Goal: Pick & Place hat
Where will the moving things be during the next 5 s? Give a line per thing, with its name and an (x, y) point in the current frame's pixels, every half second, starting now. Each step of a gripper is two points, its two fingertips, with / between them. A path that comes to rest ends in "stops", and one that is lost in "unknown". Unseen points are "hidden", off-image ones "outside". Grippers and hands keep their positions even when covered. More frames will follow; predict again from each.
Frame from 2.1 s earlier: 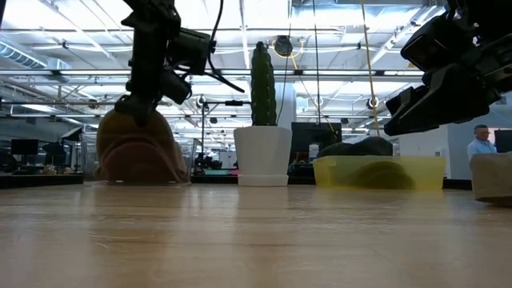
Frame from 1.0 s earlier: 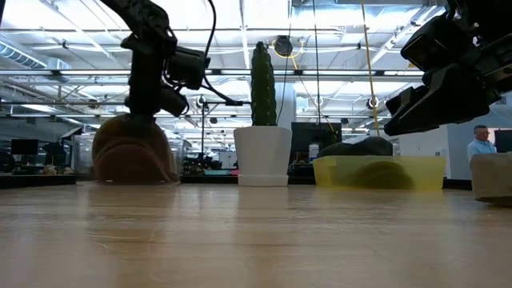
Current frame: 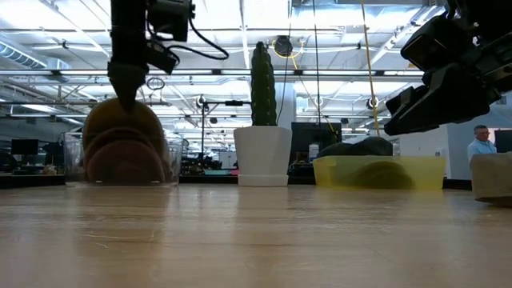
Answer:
tan baseball cap: (125, 140) (125, 140) (124, 147) (130, 153) (130, 158) (137, 147) stops
light pink baseball cap: (125, 155) (125, 155) (124, 158) (131, 162) (132, 166) (137, 159) stops
dusty rose baseball cap: (126, 162) (126, 162) (125, 164) (132, 166) (133, 170) (138, 166) stops
clear plastic bin: (124, 159) (124, 159) (124, 159) (129, 160) (129, 160) (137, 159) stops
robot's left gripper: (129, 111)/(128, 115) (132, 84)/(134, 86) (118, 136)/(119, 137) (124, 153)/(124, 153) (120, 162)/(121, 163) (135, 137)/(136, 137) (155, 104)/(155, 104) (231, 48)/(231, 47) (226, 43)/(225, 42) (212, 20)/(211, 18) (214, 49)/(214, 48)
robot's right gripper: (397, 128)/(387, 132) (396, 125)/(386, 129) (396, 125)/(386, 129) (395, 125)/(386, 129) (395, 125)/(385, 129) (395, 124)/(385, 128) (395, 124)/(385, 128) (386, 91)/(380, 96) outside/(496, 108) outside outside

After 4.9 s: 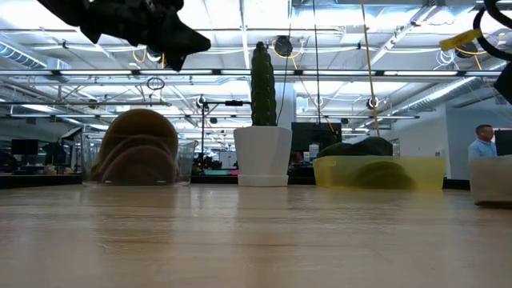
beige baseball cap: (505, 181) (483, 174) (395, 141) (301, 144) (248, 166) (239, 175) (239, 175) (239, 175) (239, 175) (227, 174) (232, 163)
robot's left gripper: (213, 46)/(212, 44) (215, 44)/(215, 42) (218, 2)/(217, 0) (217, 28)/(213, 22) (211, 55)/(203, 45) (218, 56)/(212, 44) (274, 83)/(275, 75) (286, 122)/(295, 129) (266, 154)/(275, 175) (250, 156)/(255, 179) (232, 144)/(232, 145)
robot's right gripper: outside outside (394, 111)/(394, 111) (299, 124)/(299, 124) (254, 139)/(254, 140) (279, 98)/(277, 107) (352, 79)/(348, 84) (365, 82)/(360, 85) (363, 73)/(359, 74) (365, 80)/(361, 81) (370, 92)/(366, 93)

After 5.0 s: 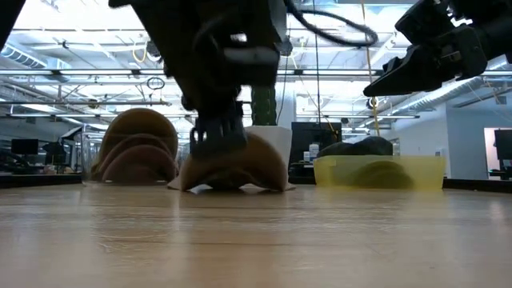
beige baseball cap: (232, 163) (223, 85) (194, 46) (183, 26) (172, 31) (156, 37) (133, 68) (126, 74) (130, 60) (134, 38) (129, 63)
robot's left gripper: (232, 144)/(232, 145) (205, 24)/(205, 24) outside outside outside outside (124, 35)/(125, 35) (113, 40)/(114, 41) (115, 11)/(116, 11) outside (118, 17)/(118, 17)
robot's right gripper: (370, 92)/(366, 93) (370, 92)/(366, 93) (370, 92)/(366, 93) (370, 92)/(366, 93) (377, 97)/(372, 99) (380, 105)/(375, 106) (382, 105)/(377, 107) (382, 105)/(377, 107) (381, 103)/(376, 106) stops

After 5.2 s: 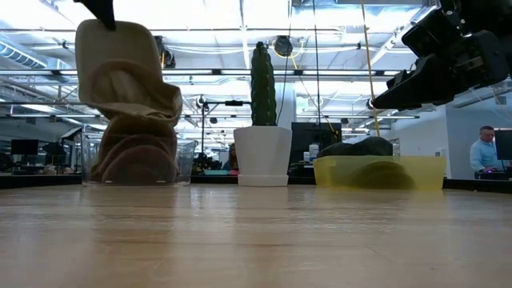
beige baseball cap: (126, 74) (123, 71) (123, 81) (134, 105) (137, 122) (141, 142) (149, 136) (157, 135) (169, 142) (174, 142) (172, 134)
tan baseball cap: (138, 146) (138, 146) (138, 146) (138, 146) (139, 149) (145, 155) (155, 152) (164, 149) (176, 153) (181, 153) (181, 149)
light pink baseball cap: (137, 158) (137, 158) (137, 158) (137, 158) (139, 160) (145, 163) (156, 161) (166, 160) (178, 162) (183, 162) (183, 160)
dusty rose baseball cap: (139, 165) (139, 165) (139, 165) (139, 165) (140, 166) (145, 168) (157, 166) (167, 166) (179, 167) (184, 167) (185, 166)
clear plastic bin: (138, 159) (138, 159) (138, 159) (138, 159) (139, 159) (143, 159) (154, 159) (163, 159) (175, 160) (181, 161) (183, 161)
robot's left gripper: (113, 32)/(114, 32) (110, 28)/(111, 28) (117, 41)/(117, 41) (130, 74)/(131, 74) (138, 81)/(138, 81) (132, 119)/(133, 120) (136, 126)/(137, 127) (147, 109)/(147, 110) (164, 132)/(165, 132) (168, 142)/(170, 144) (164, 106)/(169, 108)

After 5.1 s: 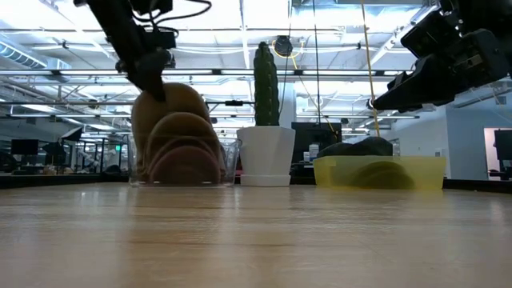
beige baseball cap: (172, 132) (173, 134) (174, 136) (174, 143) (174, 152) (162, 154) (159, 157) (160, 150) (158, 142) stops
tan baseball cap: (181, 148) (181, 148) (181, 148) (179, 152) (177, 157) (163, 158) (161, 161) (162, 156) (160, 150) stops
light pink baseball cap: (183, 160) (183, 160) (183, 160) (181, 162) (178, 164) (164, 165) (162, 166) (163, 163) stops
dusty rose baseball cap: (185, 166) (185, 166) (185, 166) (183, 167) (180, 169) (166, 170) (164, 171) (165, 169) stops
clear plastic bin: (183, 161) (183, 161) (183, 161) (182, 161) (180, 161) (164, 160) stops
robot's left gripper: (162, 102)/(167, 103) (150, 61)/(157, 61) (168, 98)/(174, 99) (192, 134)/(199, 133) (179, 147)/(185, 149) (163, 151)/(168, 155) (160, 160)/(165, 164) (172, 129)/(177, 131) (158, 117)/(163, 119) (163, 112)/(168, 113) (200, 68)/(204, 66)
robot's right gripper: (380, 102)/(375, 104) (379, 99)/(374, 102) (376, 92)/(371, 95) (380, 101)/(375, 104) stops

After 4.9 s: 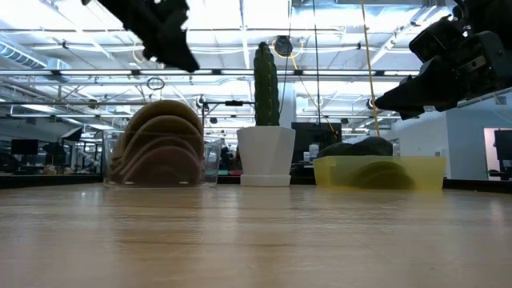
beige baseball cap: (158, 142) (158, 142) (156, 142) (152, 143) (150, 143) (150, 143) (137, 144) (129, 144) (125, 143) stops
tan baseball cap: (160, 150) (160, 150) (158, 149) (152, 149) (150, 149) (150, 149) (139, 150) (131, 150) (126, 150) stops
light pink baseball cap: (161, 160) (161, 160) (159, 160) (155, 159) (153, 159) (153, 159) (142, 160) (134, 160) (130, 160) stops
dusty rose baseball cap: (163, 166) (163, 166) (160, 166) (154, 166) (152, 166) (152, 166) (142, 166) (134, 166) (130, 166) stops
clear plastic bin: (162, 159) (162, 159) (158, 159) (152, 160) (154, 160) (154, 160) (142, 161) (134, 161) (130, 161) stops
robot's left gripper: (196, 73)/(201, 72) (169, 129)/(172, 132) (139, 143)/(142, 150) (119, 130)/(122, 139) (120, 133)/(124, 141) (186, 132)/(192, 136) (181, 162)/(186, 169) (170, 166)/(174, 173) (185, 155)/(192, 161) (216, 82)/(224, 83) (206, 37)/(209, 34)
robot's right gripper: (381, 99)/(376, 103) (380, 97)/(375, 101) (380, 96)/(375, 100) (381, 97)/(376, 101) (381, 99)/(376, 102) (380, 94)/(375, 98) (380, 96)/(375, 100) (380, 97)/(375, 101) (387, 111)/(381, 114) (353, 84)/(354, 86) (317, 117)/(319, 117)

